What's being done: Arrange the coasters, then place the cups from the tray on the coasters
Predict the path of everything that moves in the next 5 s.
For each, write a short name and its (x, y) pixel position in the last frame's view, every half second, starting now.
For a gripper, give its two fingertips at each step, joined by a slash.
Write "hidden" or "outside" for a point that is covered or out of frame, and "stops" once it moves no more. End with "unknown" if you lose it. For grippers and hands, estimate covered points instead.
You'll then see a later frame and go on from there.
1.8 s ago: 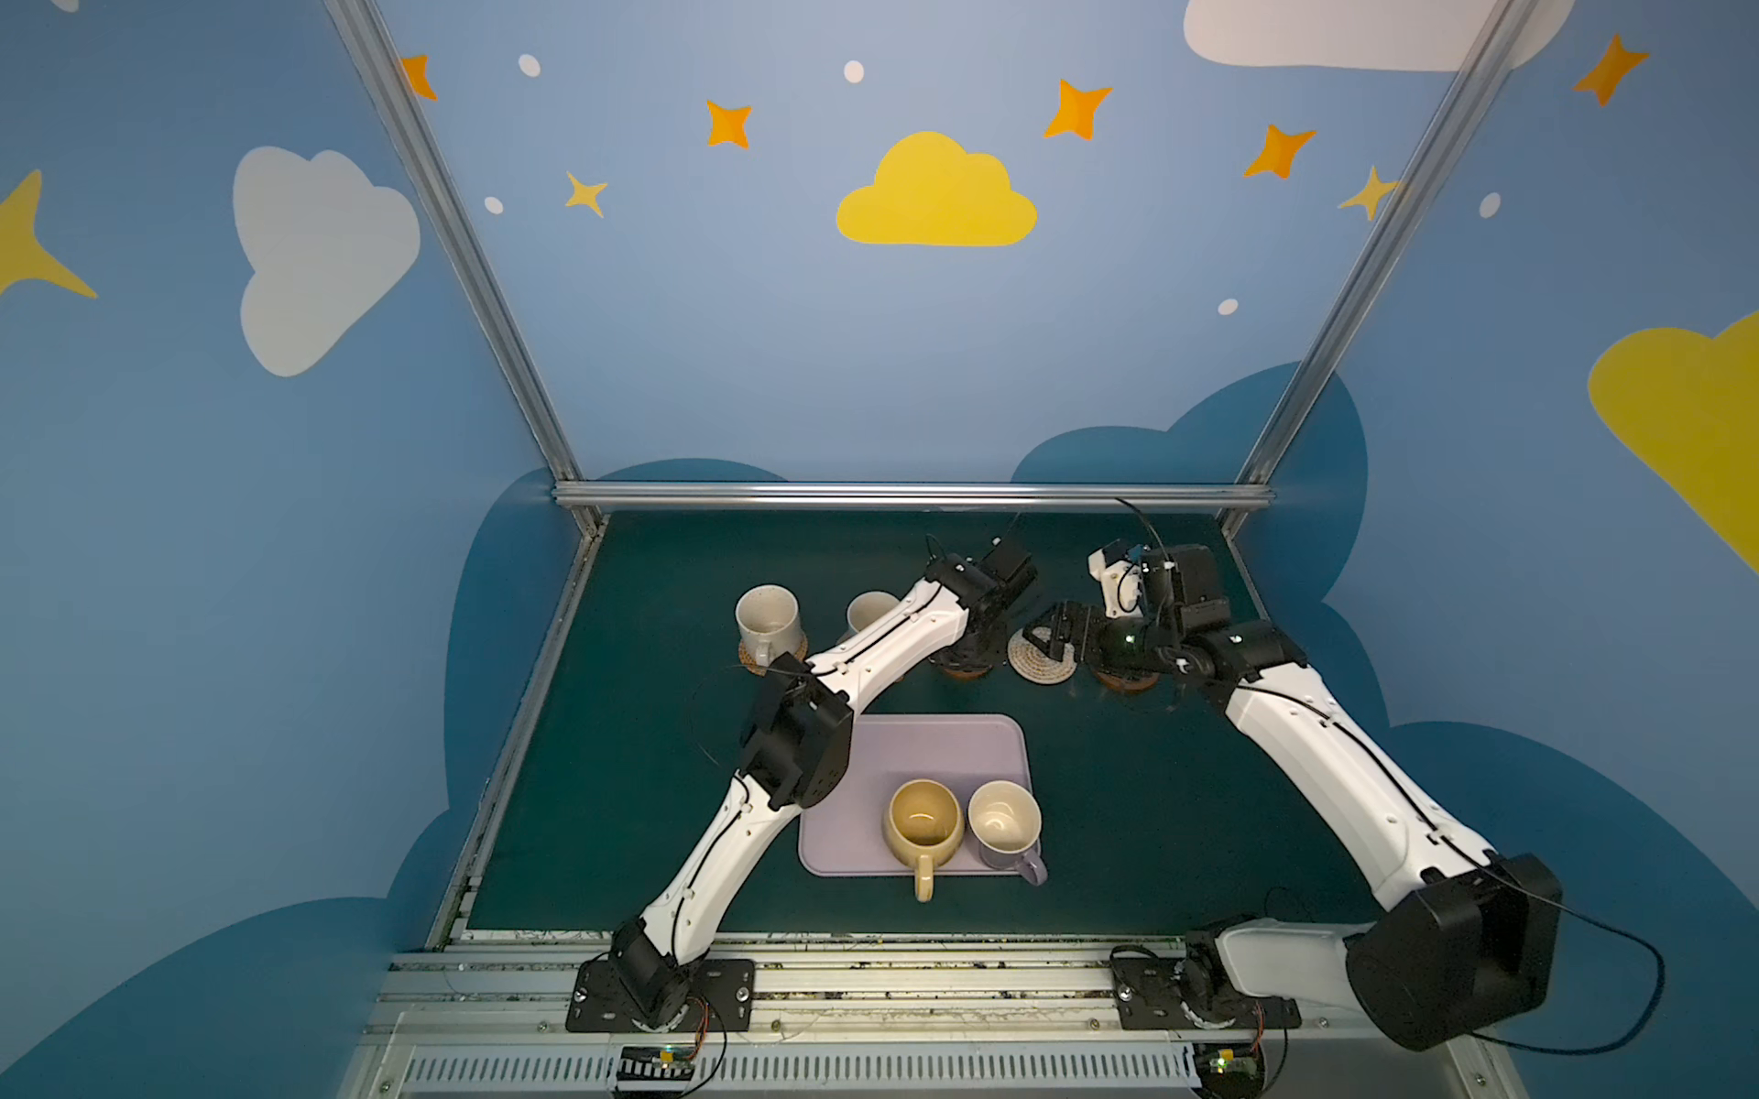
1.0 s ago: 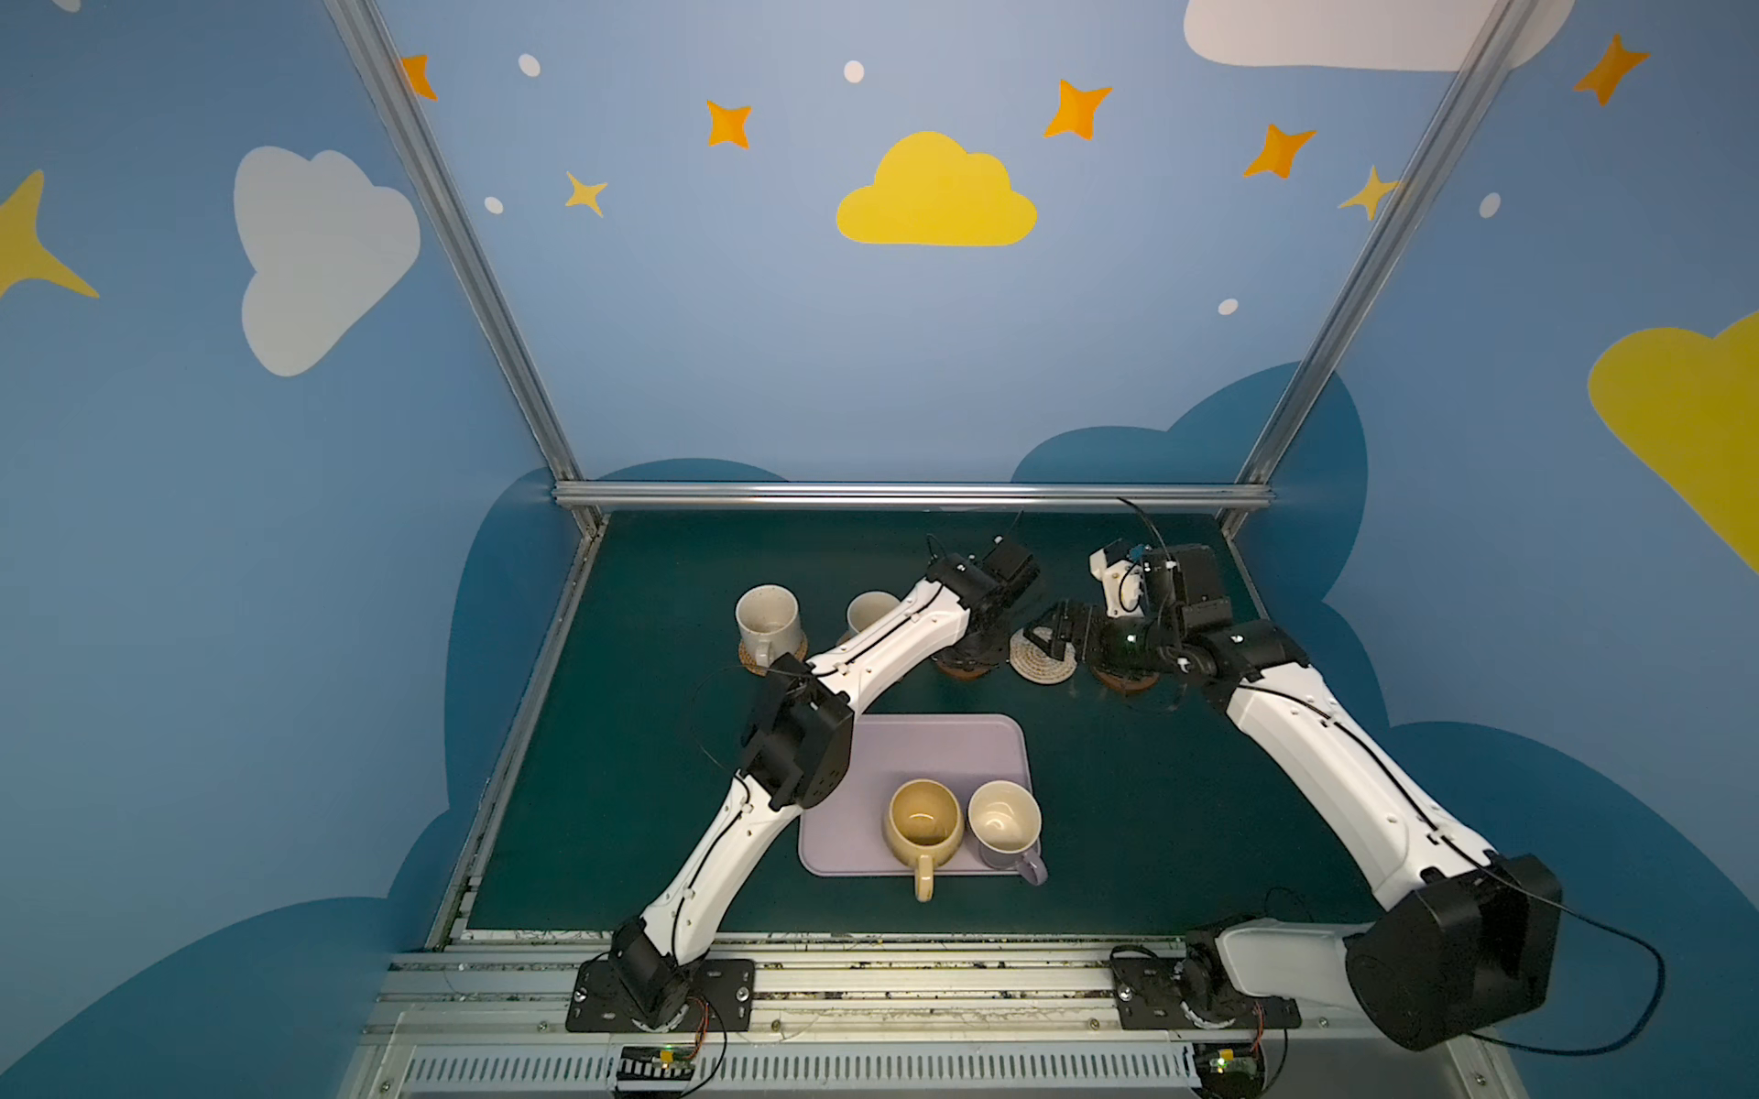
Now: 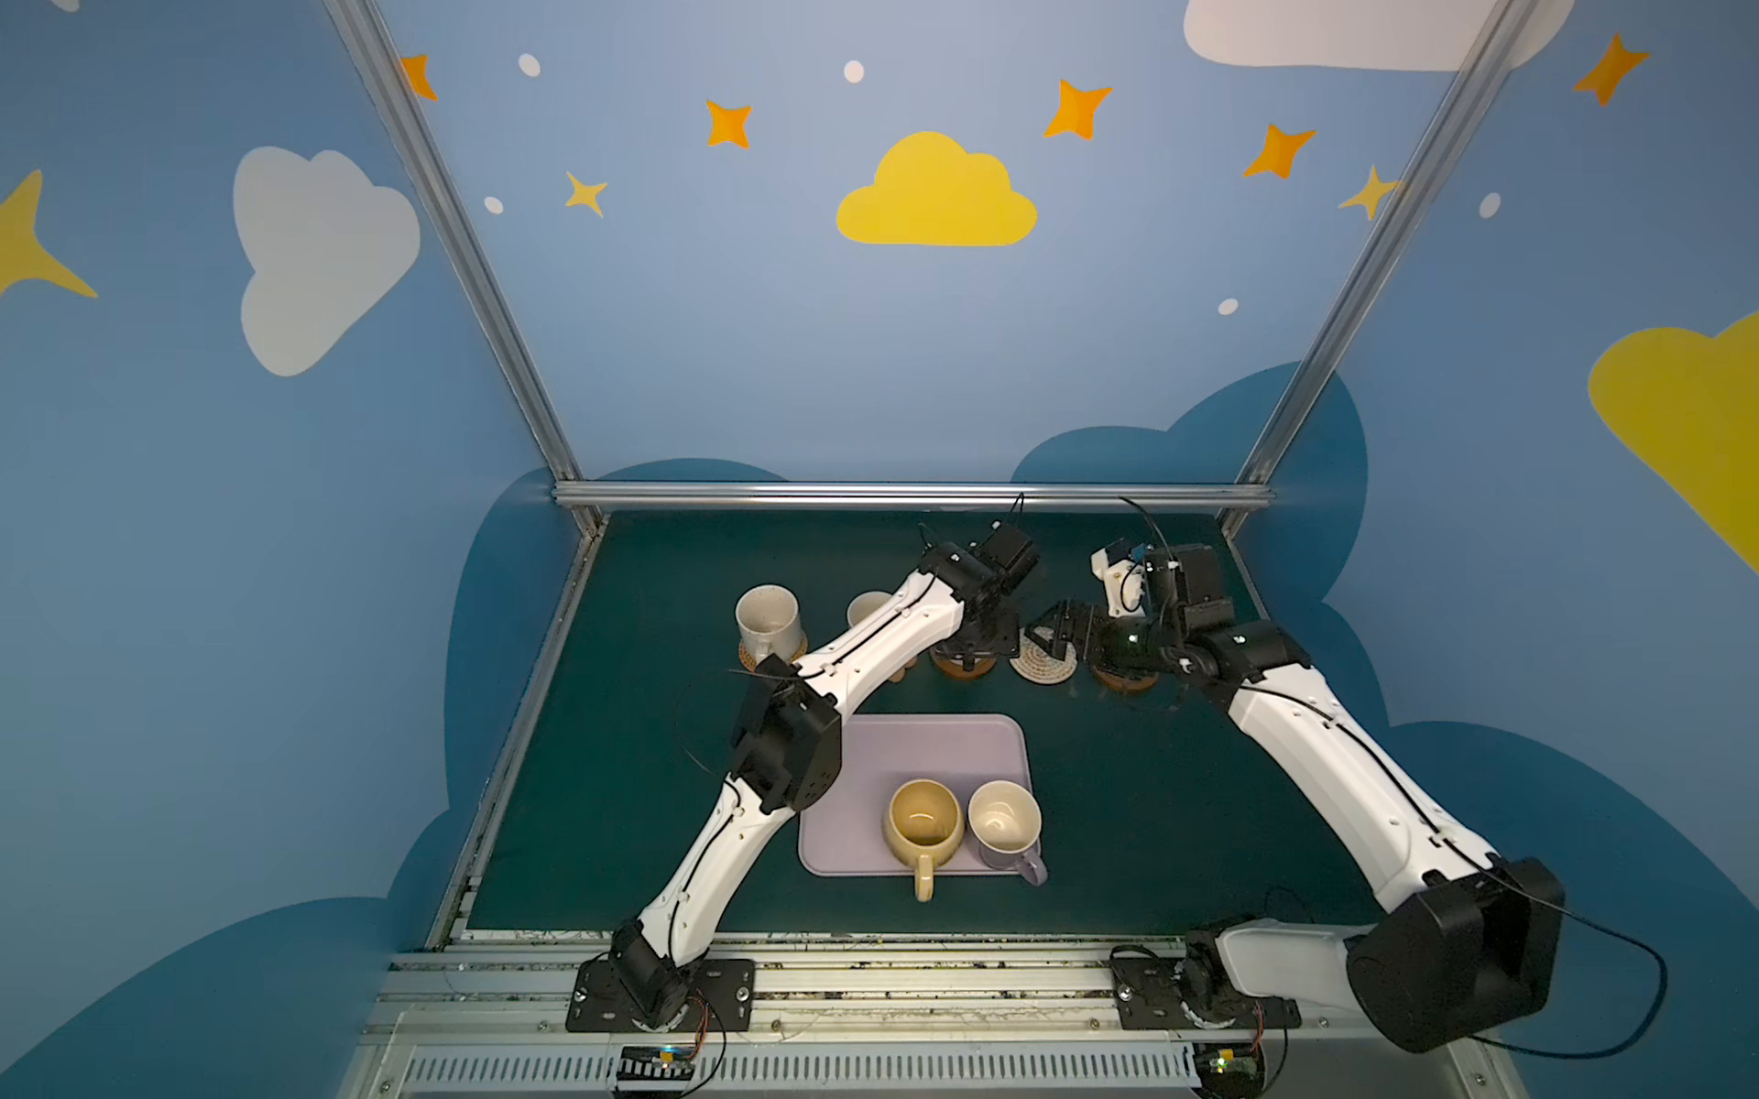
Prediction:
left gripper: (1011, 651)/(989, 626) (1032, 628)/(1024, 594) (1008, 628)/(1004, 588) (945, 686)/(943, 643) (914, 747)/(905, 709) (898, 781)/(888, 742) (887, 800)/(877, 758) stops
right gripper: (1042, 654)/(1033, 621) (1051, 661)/(1045, 628) (1044, 704)/(1032, 669) (1002, 809)/(982, 771) (972, 883)/(953, 849) (947, 901)/(927, 871) (934, 898)/(913, 876) (932, 890)/(915, 878) stops

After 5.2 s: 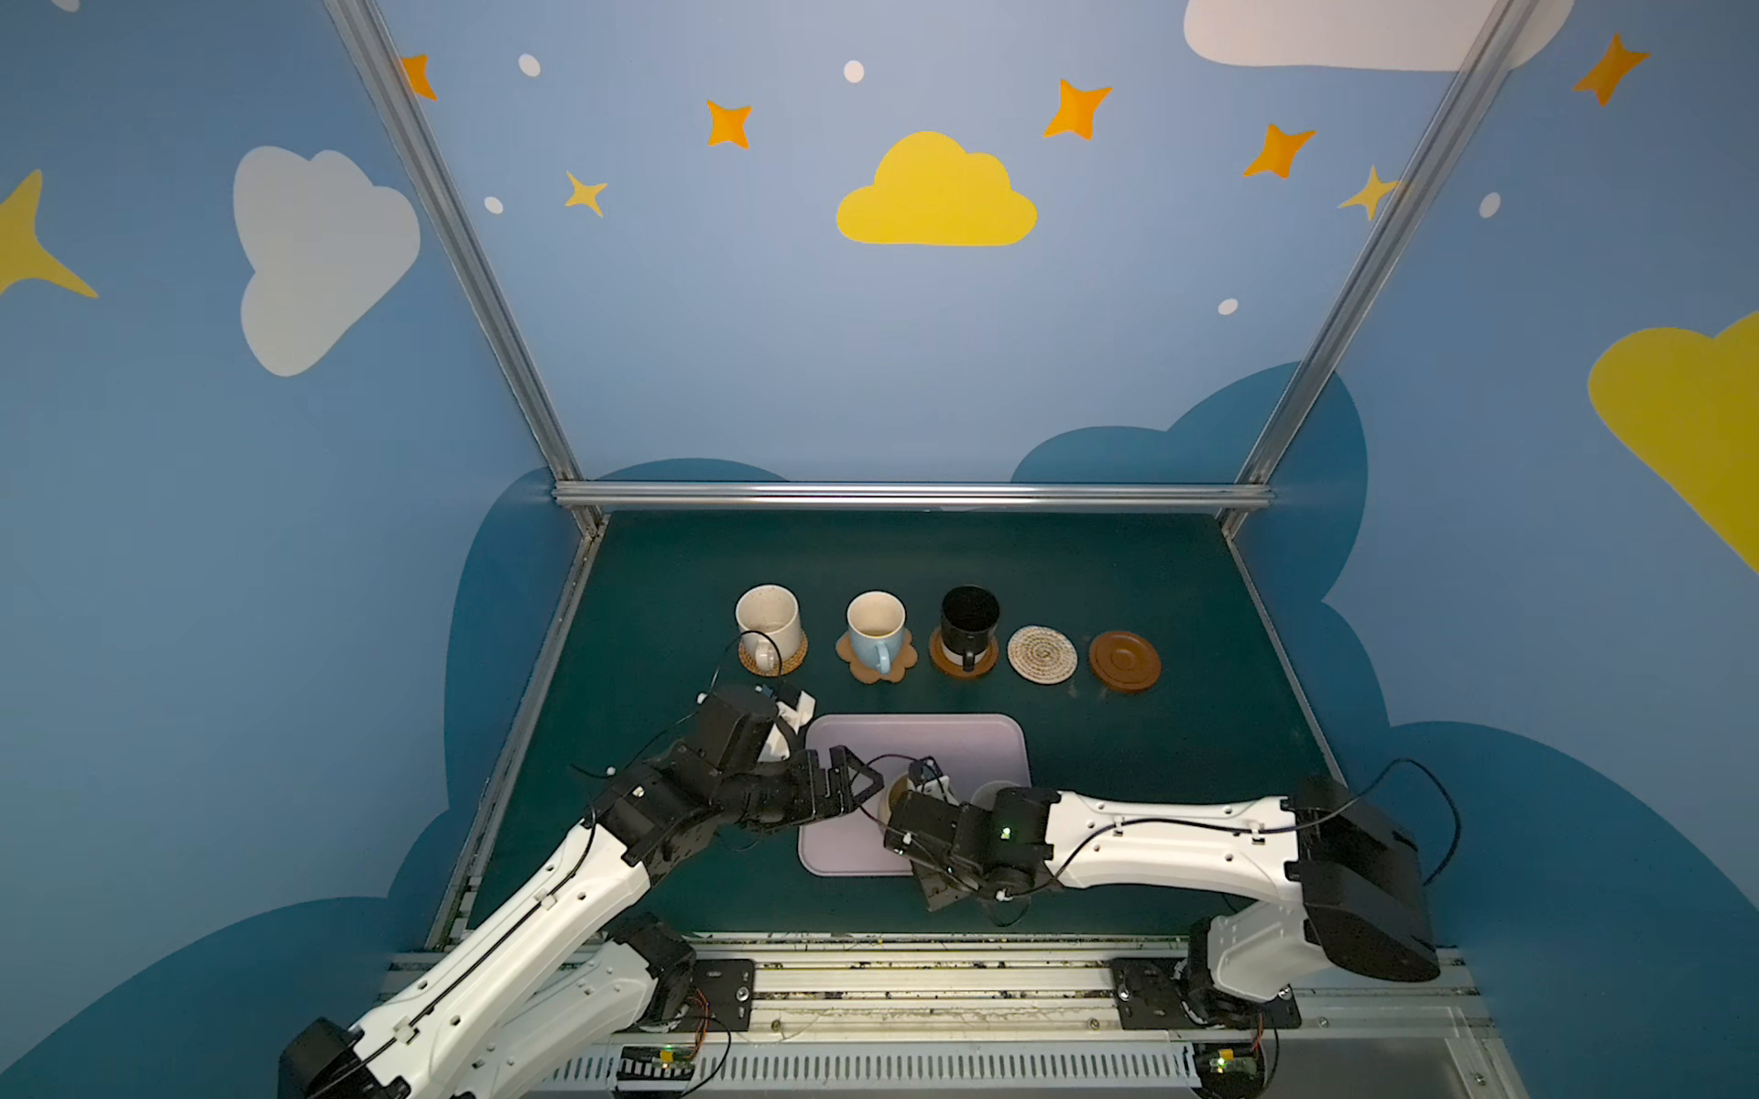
tan mug: (921, 819) (919, 796) (941, 756) (985, 701) (1022, 665) (1039, 656) (1046, 645) stops
left gripper: (877, 797)/(863, 758) (873, 786)/(863, 747) (880, 761)/(872, 723) (899, 720)/(891, 684) (929, 678)/(924, 639) (964, 660)/(960, 622) (991, 651)/(985, 612) stops
right gripper: (929, 879)/(918, 876) (935, 857)/(924, 856) (962, 816)/(952, 816) (1009, 759)/(998, 759) (1042, 717)/(1031, 717) (1054, 700)/(1043, 700) (1056, 683)/(1045, 683) stops

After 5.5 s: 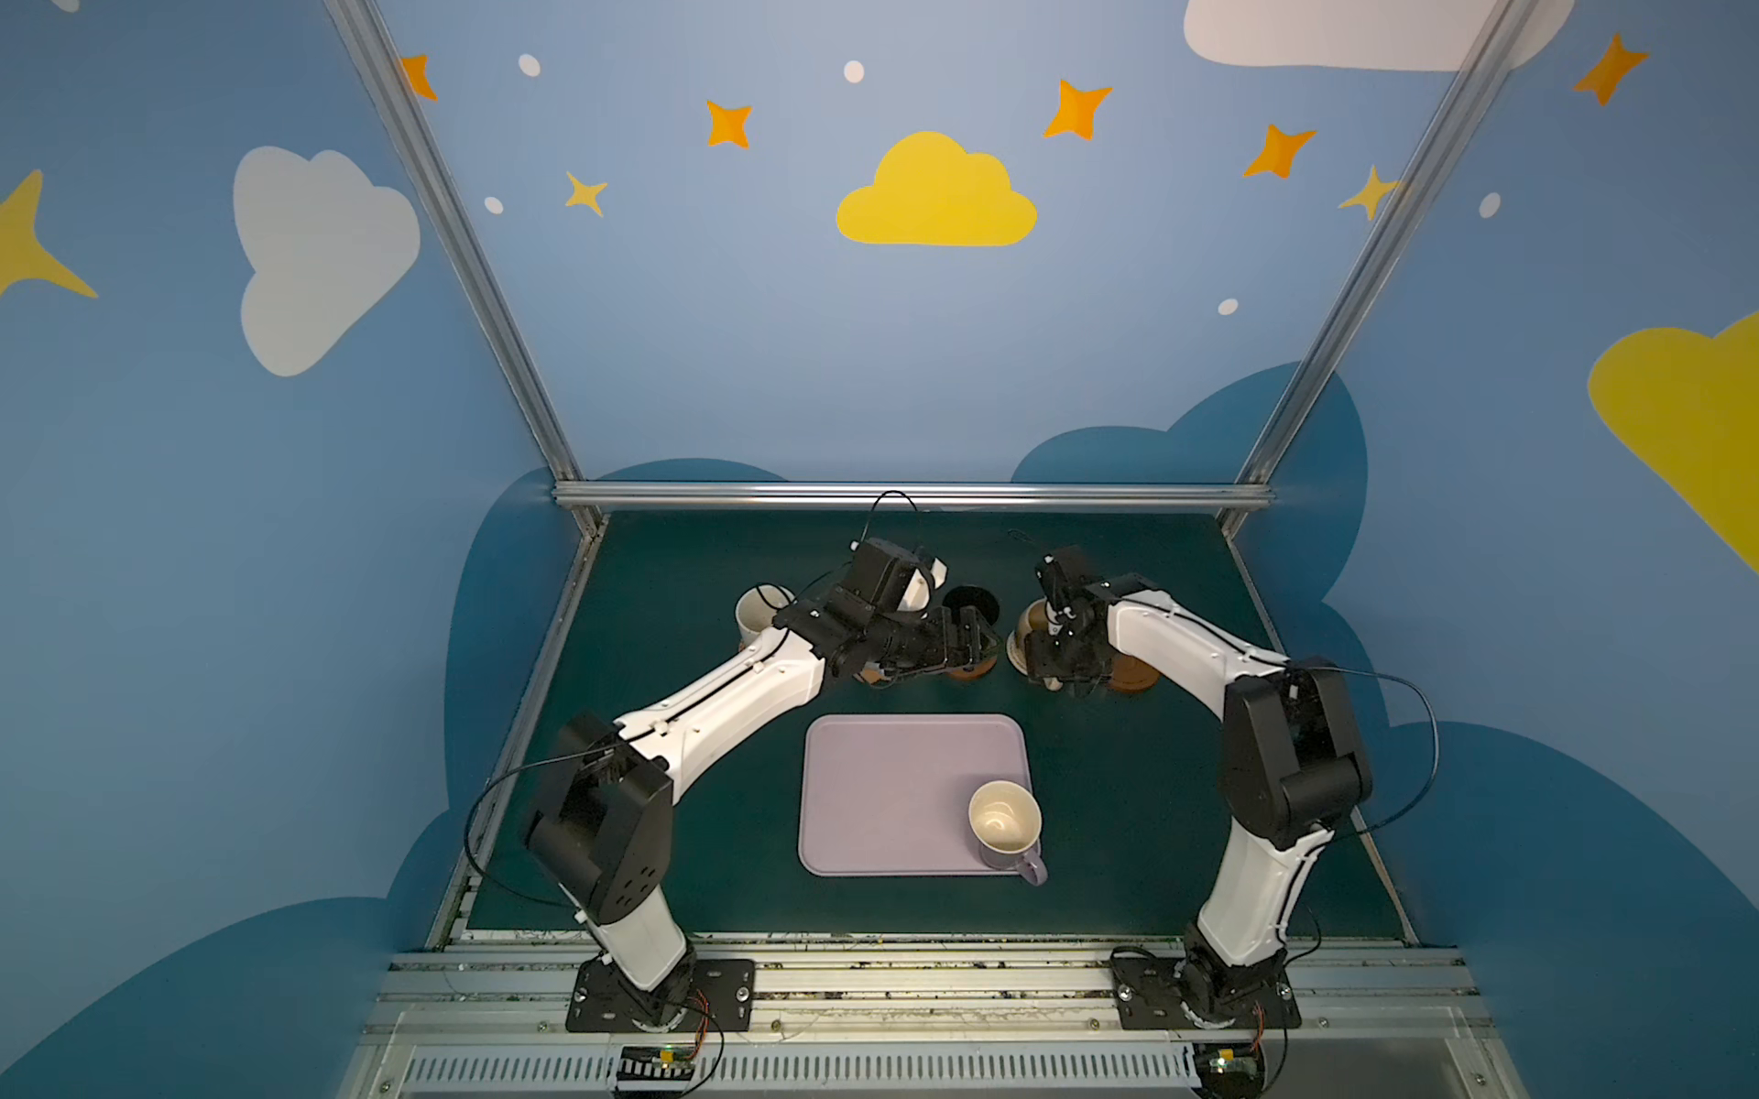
purple mug with cream interior: (1006, 827) (1006, 827) (1006, 827) (1006, 827) (1006, 827) (1005, 827) (1000, 824) (1001, 823) (1003, 819) (1017, 791) (1061, 725)
left gripper: (995, 657)/(987, 618) (992, 659)/(984, 621) (977, 668)/(973, 629) (930, 714)/(928, 674) (934, 760)/(925, 726) (933, 778)/(922, 739) (940, 778)/(926, 739) (941, 781)/(930, 743) (943, 783)/(932, 745) (945, 772)/(934, 734) (959, 714)/(954, 676)
right gripper: (1066, 679)/(1039, 673) (1058, 668)/(1036, 637) (1067, 702)/(1062, 661) (1064, 806)/(1048, 768) (1039, 897)/(1015, 862) (1028, 901)/(1007, 869) (1031, 885)/(1011, 871) (1029, 876)/(1018, 876) (1031, 874)/(1020, 874) (1042, 849)/(1031, 849) (1083, 783)/(1072, 783)

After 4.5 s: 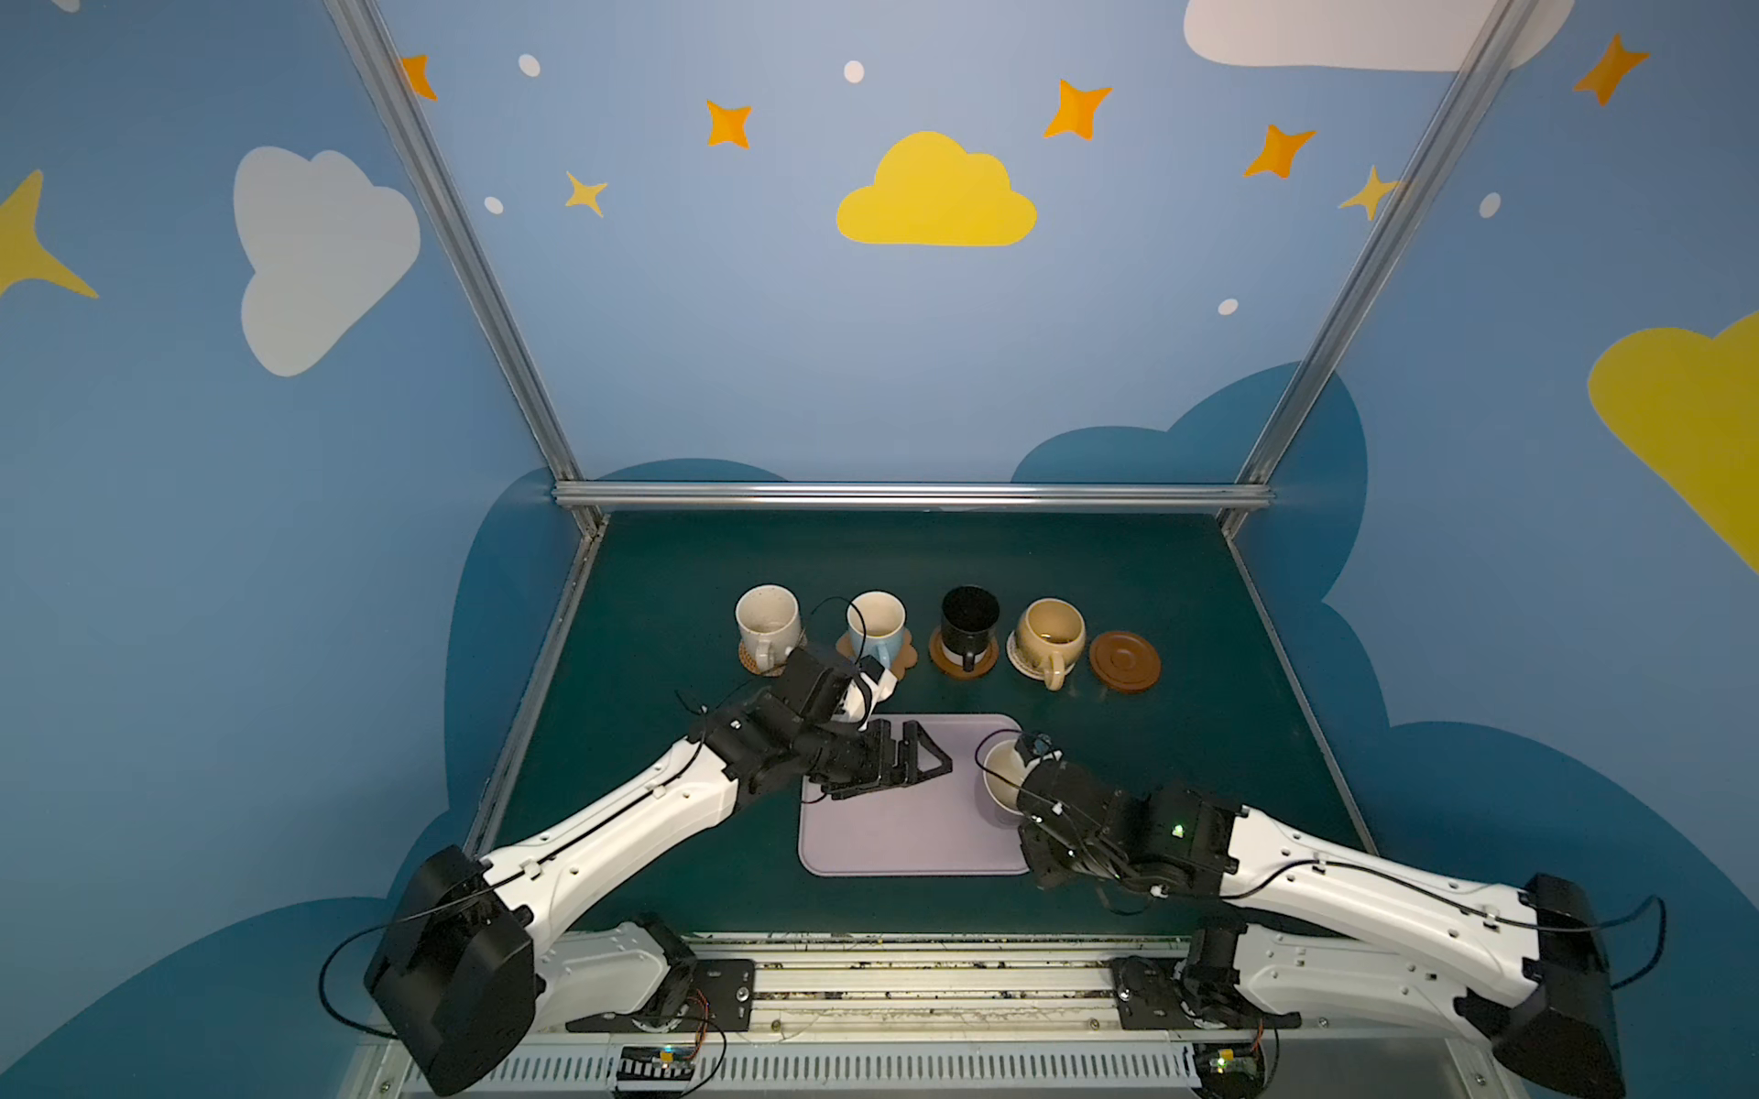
purple mug with cream interior: (1017, 791) (1061, 725) (1110, 665) (1135, 632) (1138, 626) (1132, 632) stops
left gripper: (945, 772)/(934, 734) (959, 714)/(954, 676) (1006, 668)/(1000, 629) (1044, 643)/(1036, 610) (1058, 643)/(1050, 610) (1058, 643)/(1050, 610) (1058, 644)/(1049, 611) (1057, 647)/(1046, 613) (1053, 651)/(1044, 615) (947, 664)/(947, 626) (794, 711)/(779, 680)
right gripper: (1042, 849)/(1031, 849) (1083, 783)/(1072, 783) (1124, 714)/(1113, 714) (1143, 676)/(1132, 676) (1146, 659)/(1135, 659) (1138, 662)/(1127, 662) (1137, 665)/(1126, 665) (1137, 671)/(1123, 670) (1143, 673)/(1121, 668) (1141, 665)/(1134, 629) (1143, 724)/(1145, 690)

